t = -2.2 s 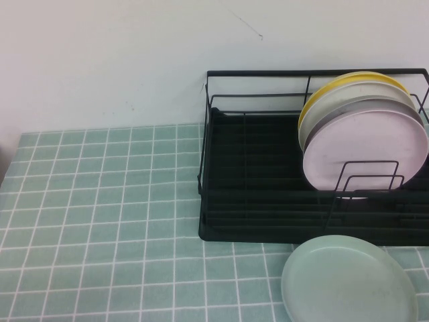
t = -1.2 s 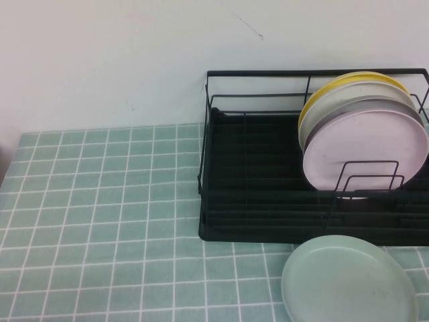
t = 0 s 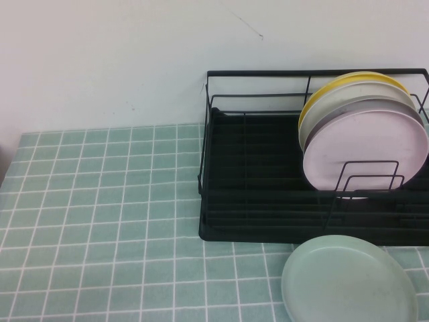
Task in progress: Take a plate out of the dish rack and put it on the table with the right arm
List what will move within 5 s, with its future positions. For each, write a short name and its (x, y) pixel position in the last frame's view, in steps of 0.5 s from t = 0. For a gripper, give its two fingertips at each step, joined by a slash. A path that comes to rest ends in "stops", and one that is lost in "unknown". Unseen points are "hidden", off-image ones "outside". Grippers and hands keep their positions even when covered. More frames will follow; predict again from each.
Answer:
robot's right gripper: outside outside outside outside outside outside (414, 133)/(426, 112) (400, 131)/(409, 110) (390, 121)/(399, 100) (390, 115)/(399, 95) (390, 116)/(398, 95)

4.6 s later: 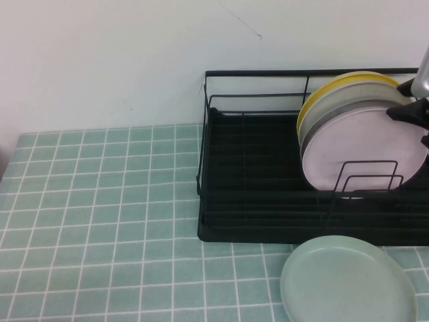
pink plate: (365, 153) (365, 153) (365, 153) (368, 138) (386, 111) (417, 93) (400, 254) (365, 272) (354, 272) (353, 276) (352, 282)
robot's right gripper: (392, 111)/(401, 90) (389, 121)/(396, 100) (387, 133)/(393, 114) (392, 123)/(395, 116) outside outside outside (422, 264)/(427, 263) (401, 261)/(406, 261) (395, 267)/(406, 266) (425, 274)/outside

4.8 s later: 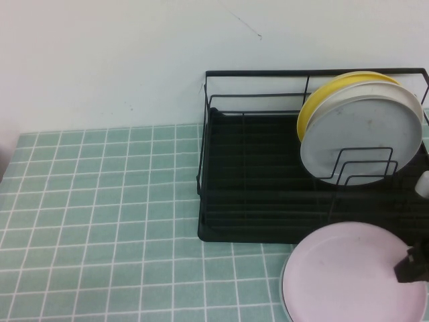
robot's right gripper: (401, 270)/(420, 269) outside outside outside outside outside outside stops

